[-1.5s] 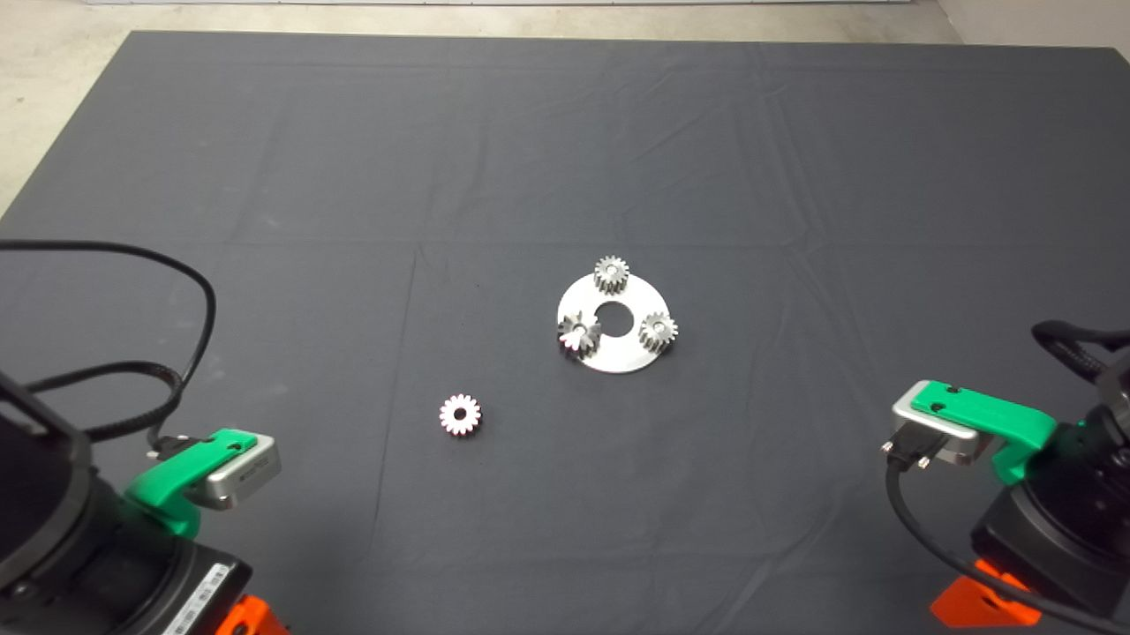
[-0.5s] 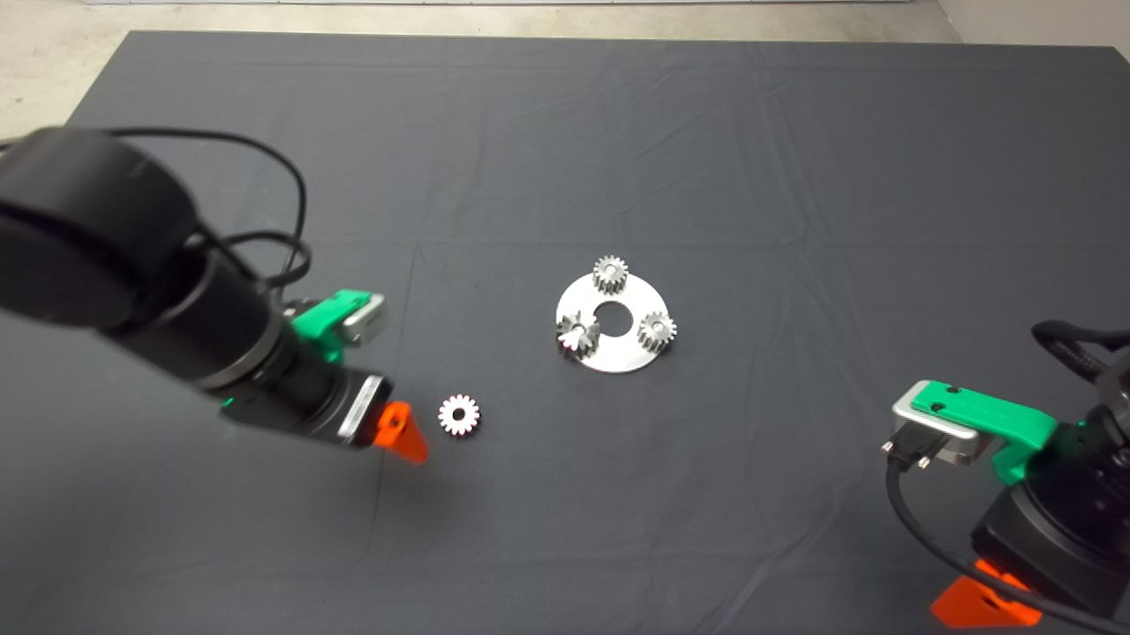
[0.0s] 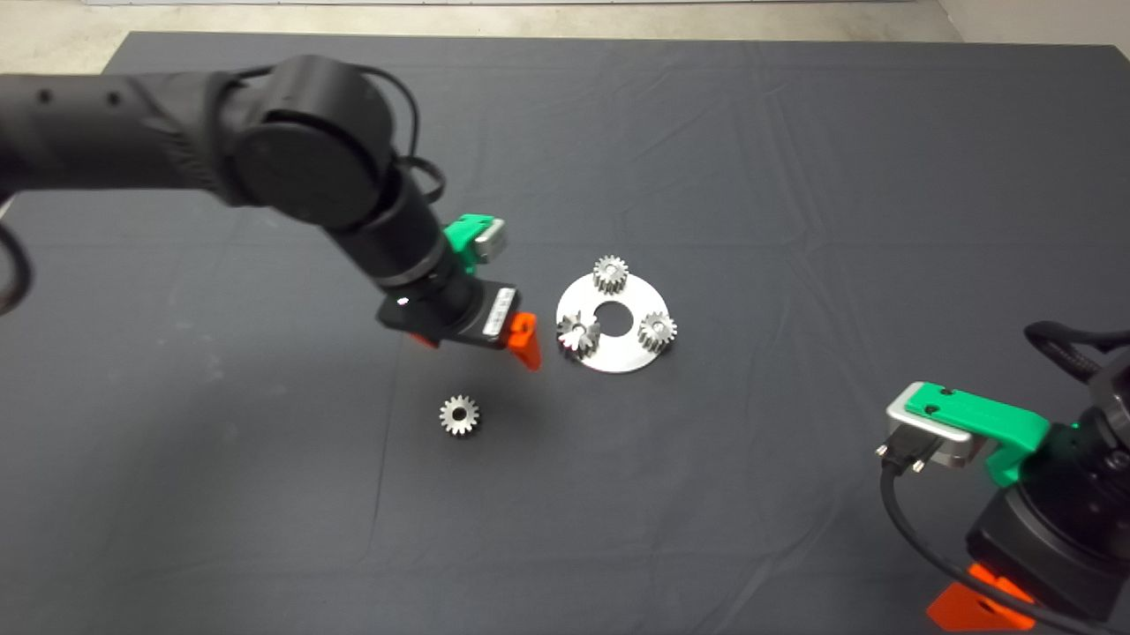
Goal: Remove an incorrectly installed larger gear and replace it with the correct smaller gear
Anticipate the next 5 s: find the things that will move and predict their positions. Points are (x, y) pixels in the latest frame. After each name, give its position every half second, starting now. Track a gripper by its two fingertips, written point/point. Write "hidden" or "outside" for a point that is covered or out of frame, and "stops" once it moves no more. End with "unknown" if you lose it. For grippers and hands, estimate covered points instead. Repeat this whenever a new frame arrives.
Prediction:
robot's left gripper: (447, 347)/(531, 360) (519, 311)/(602, 320) (551, 301)/(629, 308) (530, 299)/(607, 308) (532, 306)/(610, 320) (538, 315)/(616, 332) (541, 318)/(618, 333) (538, 332)/(611, 345) (545, 324)/(618, 336) (549, 330)/(616, 341) (552, 332)/(613, 343)

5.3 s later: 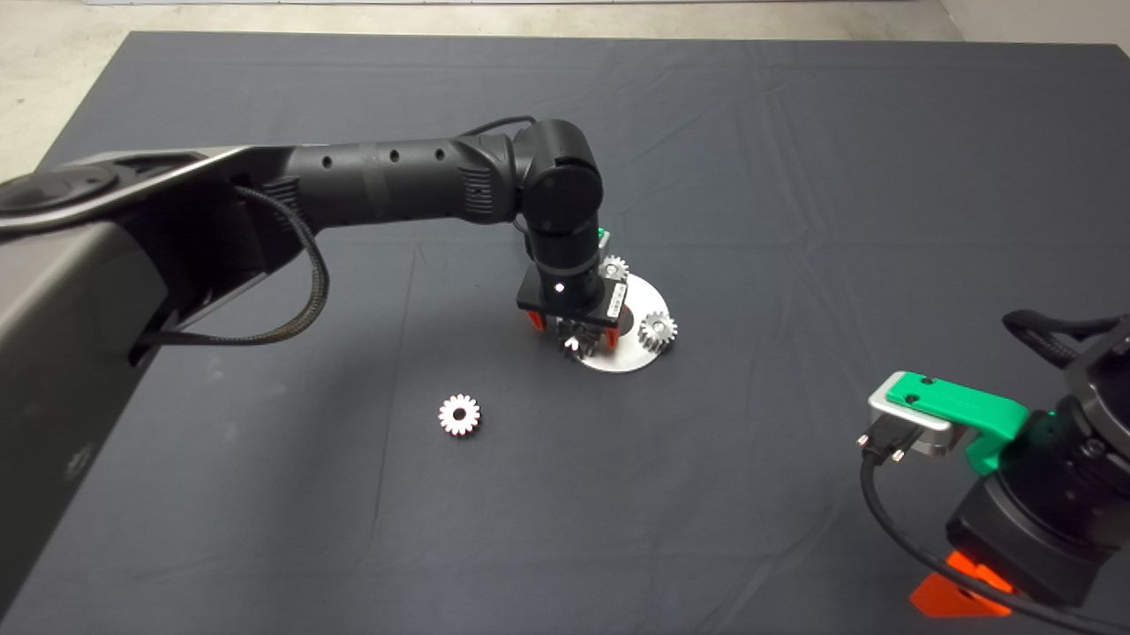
large silver gear: (579, 335) (579, 335) (579, 335) (577, 335) (576, 335) (576, 335) (574, 335) (572, 335) (568, 328) (550, 315) (500, 302)
robot's left gripper: (555, 330)/(610, 340) (557, 327)/(605, 337) (559, 330)/(601, 340) (564, 332)/(600, 339) (565, 332)/(597, 340) (564, 332)/(597, 340) (563, 335)/(596, 342) (561, 332)/(594, 339) (560, 326)/(593, 333) (533, 305)/(567, 311) (506, 298)/(540, 302)

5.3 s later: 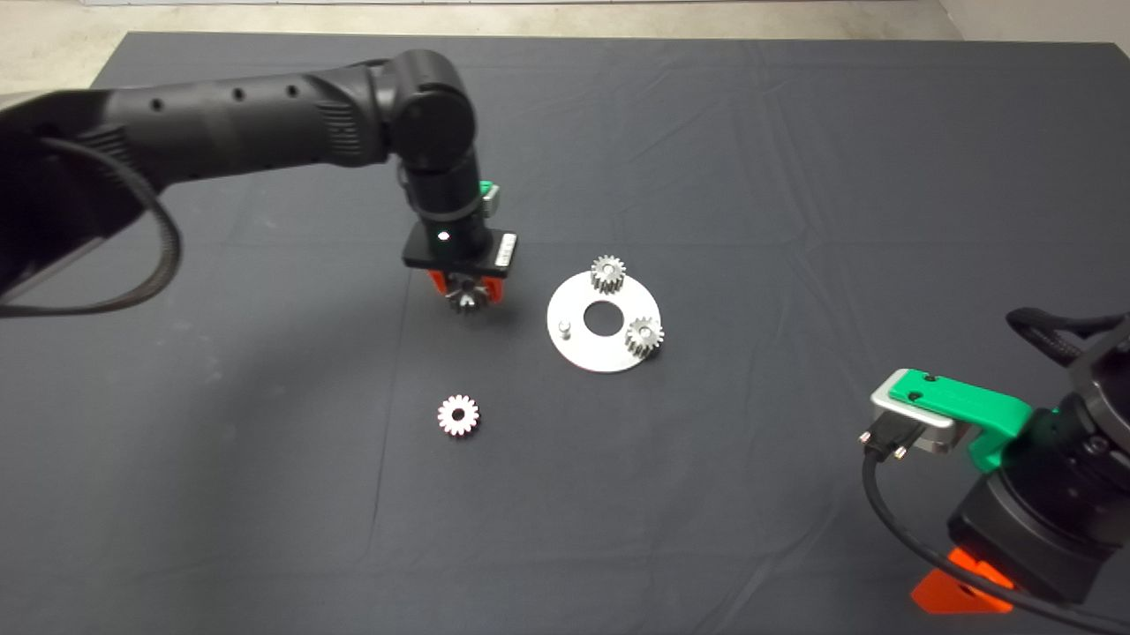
large silver gear: (466, 293) (438, 322) (434, 329) (441, 324) (445, 325) stops
robot's left gripper: (463, 294)/(497, 296) (411, 319)/(445, 321) (425, 326)/(458, 328) (437, 322)/(470, 323) (438, 326)/(470, 328) (438, 332)/(471, 333) (437, 332)/(473, 333) (420, 333)/(466, 336) (388, 325)/(450, 328) (405, 379)/(480, 382) (430, 428)/(505, 428)

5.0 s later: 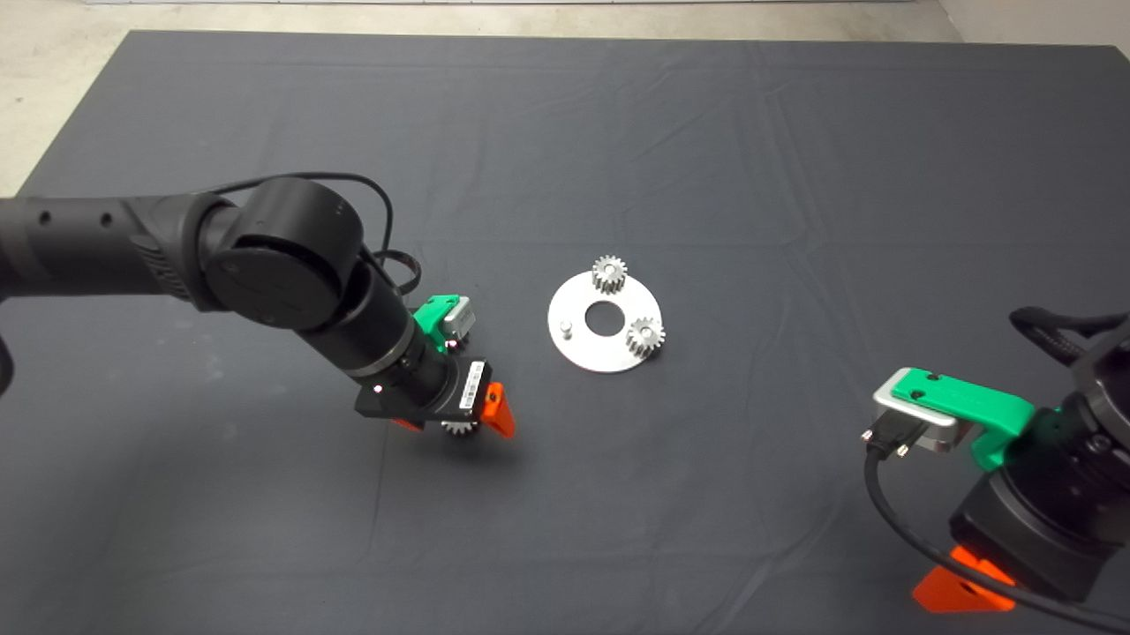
robot's left gripper: (430, 428)/(505, 428) (425, 406)/(497, 404) (418, 408)/(490, 409) (423, 424)/(494, 425) (430, 417)/(500, 419) (438, 414)/(503, 416) (438, 414)/(495, 417) (449, 416)/(500, 421) (448, 416)/(491, 421) (451, 416)/(486, 420) (452, 418)/(482, 422)

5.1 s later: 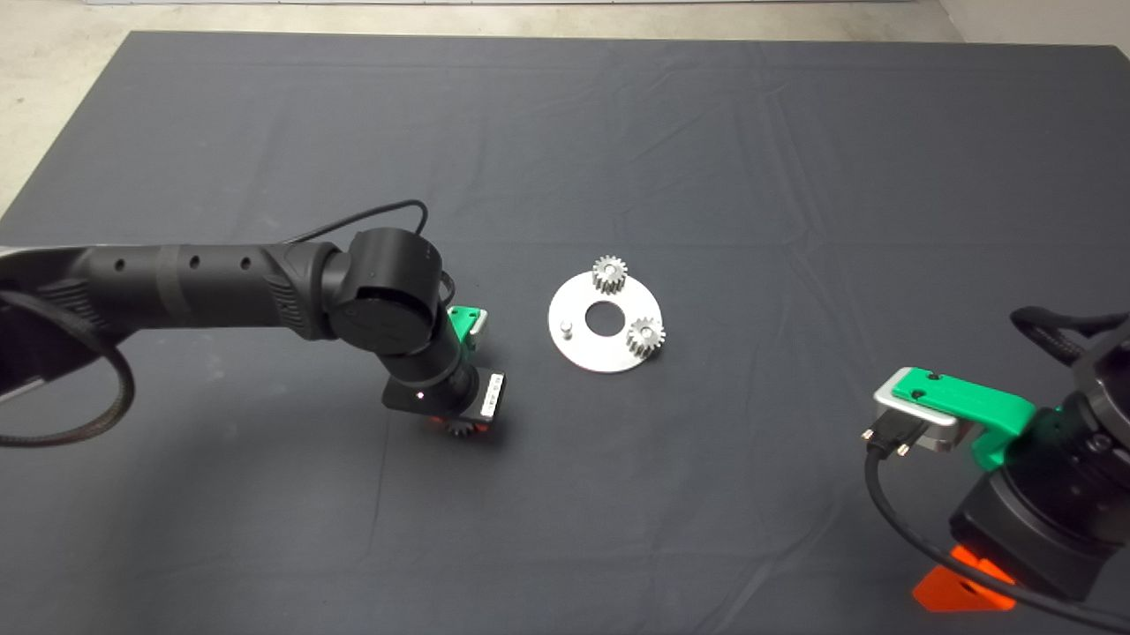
small silver gear: (461, 418) (461, 418) (491, 393) (540, 347) (548, 311) (539, 303) (543, 303) (544, 307) (544, 312) stops
robot's left gripper: (452, 418)/(482, 422) (453, 417)/(480, 420) (447, 379)/(475, 383) (517, 349)/(546, 355) (548, 308)/(576, 311) (535, 307)/(561, 308) (536, 307)/(562, 308) (536, 313)/(562, 315) (536, 317)/(562, 319) stops

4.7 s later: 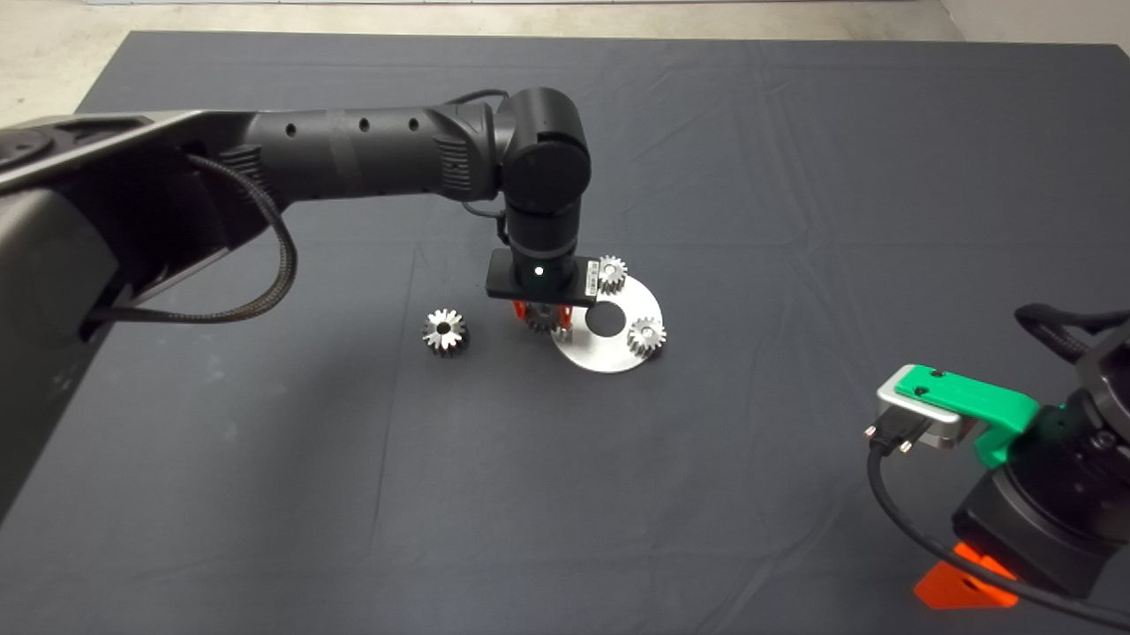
small silver gear: (544, 314) (547, 319) (547, 319) (544, 317) (540, 316) (537, 313) (554, 318) (558, 321) (559, 322) (564, 323) (572, 323)
robot's left gripper: (537, 319)/(563, 321) (540, 323)/(566, 325) (540, 324)/(566, 326) (541, 328)/(568, 331) (541, 326)/(567, 329) (531, 315)/(558, 317) (545, 321)/(572, 324) (549, 323)/(577, 326) (550, 324)/(577, 327) (560, 327)/(588, 329) (565, 327)/(593, 329)

